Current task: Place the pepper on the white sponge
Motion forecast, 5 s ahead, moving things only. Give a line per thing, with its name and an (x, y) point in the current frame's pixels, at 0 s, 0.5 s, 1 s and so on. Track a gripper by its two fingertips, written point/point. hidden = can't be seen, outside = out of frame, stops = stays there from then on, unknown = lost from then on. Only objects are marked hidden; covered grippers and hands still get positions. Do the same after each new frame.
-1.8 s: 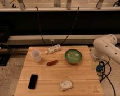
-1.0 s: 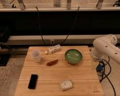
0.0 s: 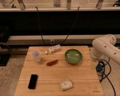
robot's right gripper: (92, 69)/(88, 56) (84, 67)/(80, 54) (79, 66)/(75, 53) (75, 64)/(70, 52) (72, 63)/(66, 52) (68, 62)/(61, 52) (66, 62)/(58, 53) (64, 63)/(56, 55) (61, 64)/(52, 57) (59, 65)/(51, 58) (59, 65)/(50, 59)

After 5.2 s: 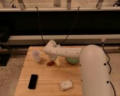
dark red pepper: (52, 63) (52, 63) (52, 63) (52, 63) (52, 63) (52, 63) (52, 63) (52, 64) (54, 64) (56, 65) (58, 68)
robot's right gripper: (58, 65)/(50, 59) (58, 66)/(49, 60) (58, 66)/(49, 60) (58, 66)/(49, 61) (57, 67)/(49, 61) (57, 67)/(49, 62) (55, 66)/(51, 63) (54, 65)/(52, 64) (55, 64)/(54, 64) (57, 65)/(57, 65) (59, 67)/(59, 67)

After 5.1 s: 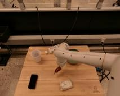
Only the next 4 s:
dark red pepper: (59, 69) (62, 71) (64, 74) (65, 76) (67, 77) stops
robot's right gripper: (60, 68)/(59, 68) (63, 71)/(63, 71) (65, 74)/(65, 74) (67, 76)/(66, 75) (68, 76)/(67, 76) (68, 77)/(67, 76) (69, 78)/(66, 76) (70, 79)/(66, 76) (71, 80)/(65, 75)

